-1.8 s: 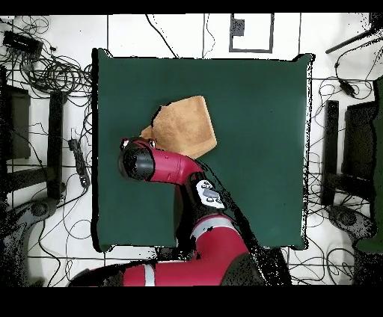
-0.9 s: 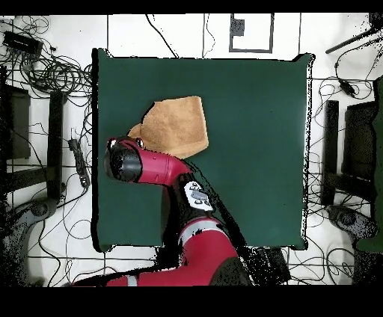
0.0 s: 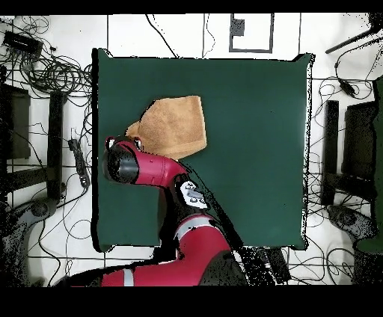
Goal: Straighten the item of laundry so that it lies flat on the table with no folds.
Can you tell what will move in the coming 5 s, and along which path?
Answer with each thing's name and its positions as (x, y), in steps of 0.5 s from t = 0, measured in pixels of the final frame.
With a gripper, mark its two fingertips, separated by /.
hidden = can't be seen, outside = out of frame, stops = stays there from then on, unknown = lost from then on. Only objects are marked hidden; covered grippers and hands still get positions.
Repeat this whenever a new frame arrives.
gripper: (125, 136)/(125, 136) (124, 141)/(127, 141) (117, 143)/(129, 143) (113, 140)/(125, 141) (110, 134)/(123, 135) (113, 134)/(127, 135) (128, 132)/(141, 134) (143, 133)/(156, 135) (153, 136)/(166, 138) (163, 139)/(175, 141) (175, 144)/(187, 146)

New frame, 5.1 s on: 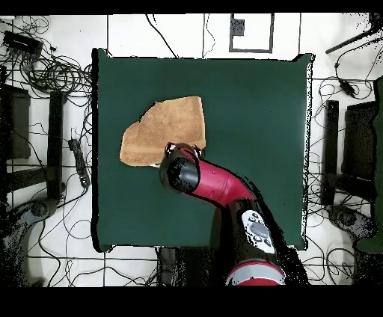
gripper: (176, 144)/(188, 147) (188, 147)/(199, 150) (195, 145)/(206, 151) (195, 144)/(205, 151) (191, 142)/(201, 149) (189, 138)/(199, 145) (190, 141)/(199, 148) (192, 144)/(201, 151) (194, 145)/(203, 153) (195, 145)/(203, 152) (197, 146)/(197, 146)

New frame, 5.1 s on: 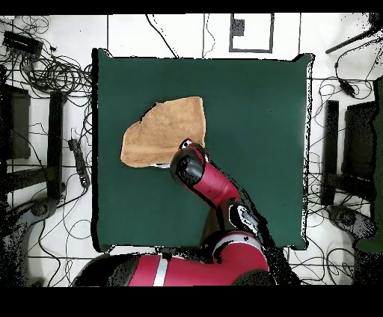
orange towel: (166, 134) (166, 134) (171, 139) (175, 144) (174, 145) (172, 145) (173, 149) (177, 155) (181, 161) (184, 165) (188, 169)
gripper: (197, 146)/(197, 146) (199, 147)/(199, 147) (207, 156)/(207, 156) (207, 160)/(207, 160) (205, 161)/(205, 161) (204, 164)/(204, 164) (205, 171)/(205, 171) (211, 179)/(211, 179) (215, 184)/(215, 184) (216, 185)/(216, 185) (222, 189)/(222, 189)

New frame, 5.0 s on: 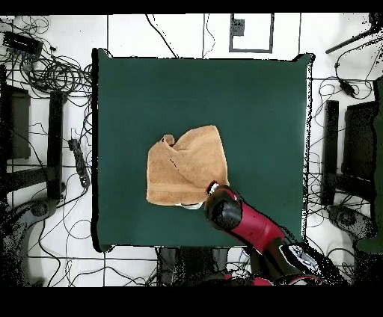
orange towel: (188, 169) (190, 172) (191, 174) (197, 177) (203, 181) (205, 183) (207, 184) stops
gripper: (221, 187)/(221, 187) (222, 193)/(222, 193) (225, 196)/(225, 196) (231, 199)/(231, 199) (236, 204)/(236, 204) (239, 208)/(239, 208) (241, 209)/(241, 209) (242, 211)/(242, 211) (241, 211)/(243, 211) (241, 210)/(250, 215) (240, 210)/(250, 215)

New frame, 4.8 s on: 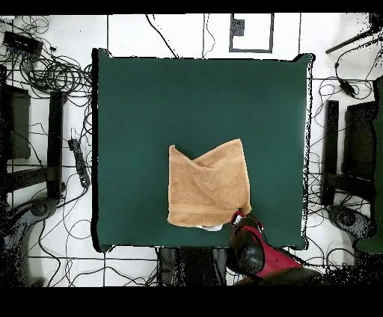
gripper: (240, 210)/(250, 215) (239, 212)/(249, 217) (239, 211)/(249, 216) (235, 200)/(246, 204) (235, 185)/(245, 189) (236, 173)/(247, 177) (239, 165)/(250, 169) (243, 154)/(254, 159) (237, 148)/(248, 152) (230, 145)/(241, 149) (227, 146)/(238, 150)

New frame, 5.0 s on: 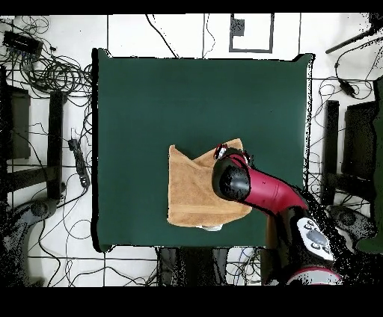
orange towel: (208, 187) (208, 187) (208, 187) (208, 187) (208, 186) (208, 186) (208, 186) (209, 184) (210, 183) (212, 179) (214, 173)
gripper: (227, 146)/(238, 150) (223, 151)/(234, 155) (219, 156)/(229, 159) (219, 155)/(230, 159) (220, 155)/(228, 158) (224, 156)/(224, 156) (224, 156)/(224, 156) (225, 154)/(225, 154) (227, 151)/(227, 151) (230, 147)/(230, 147) (235, 140)/(235, 140)

